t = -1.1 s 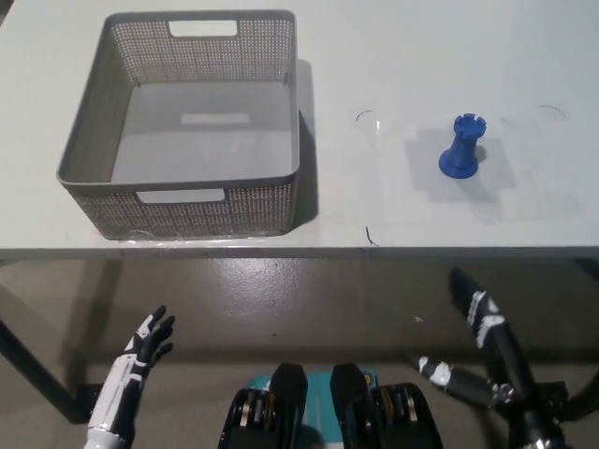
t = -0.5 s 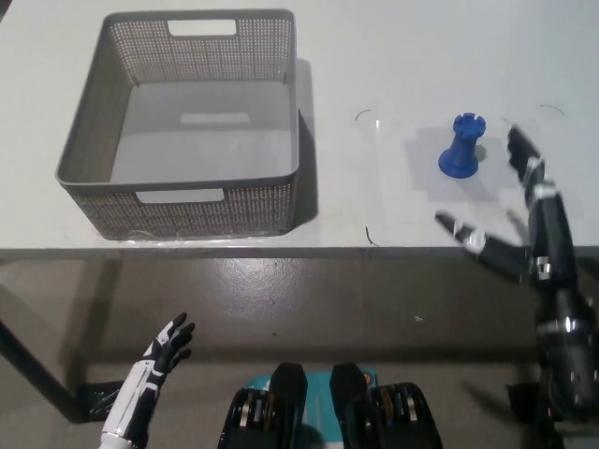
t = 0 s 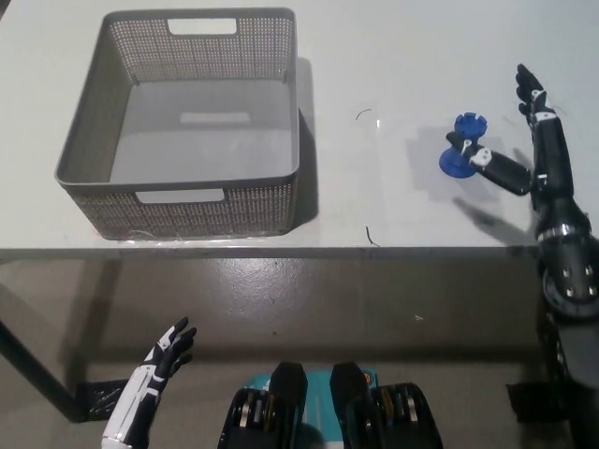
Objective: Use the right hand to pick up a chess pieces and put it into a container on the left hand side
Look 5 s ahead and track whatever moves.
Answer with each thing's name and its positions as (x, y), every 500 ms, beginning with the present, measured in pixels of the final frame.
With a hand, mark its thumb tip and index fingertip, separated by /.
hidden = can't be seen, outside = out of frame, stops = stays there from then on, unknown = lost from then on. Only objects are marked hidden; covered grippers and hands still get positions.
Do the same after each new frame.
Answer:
blue rook chess piece: (463, 147) (463, 147) (463, 147) (463, 147) (468, 149) (482, 155) (445, 53) (323, 4) (224, 63) (218, 106) (240, 144)
right robot hand: (447, 136)/(520, 65) (444, 127)/(504, 84) (426, 138)/(481, 102) (423, 142)/(478, 105) (450, 138)/(468, 114) (459, 134)/(461, 113) (444, 40)/(448, 10) outside (191, 44)/(187, 17) (185, 90)/(181, 43) (195, 117)/(209, 60)

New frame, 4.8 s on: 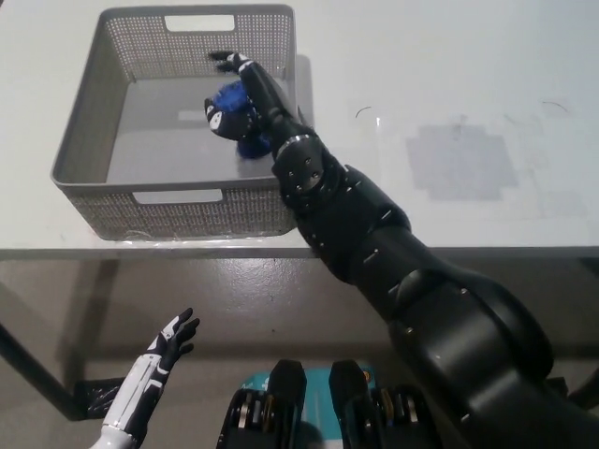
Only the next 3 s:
blue rook chess piece: (243, 120) (236, 180) (269, 172) stops
left robot hand: (195, 331)/(191, 309) (196, 331)/(192, 310) (194, 330)/(191, 308) (194, 332)/(191, 310) (193, 333)/(190, 311) (188, 329)/(185, 308) (180, 326)/(175, 304)
right robot hand: (208, 101)/(209, 55) (175, 140)/(210, 67) (204, 0)/(253, 0) (271, 23)/(346, 0) (409, 196)/(479, 87) (425, 337)/(488, 246) (421, 369)/(475, 286)

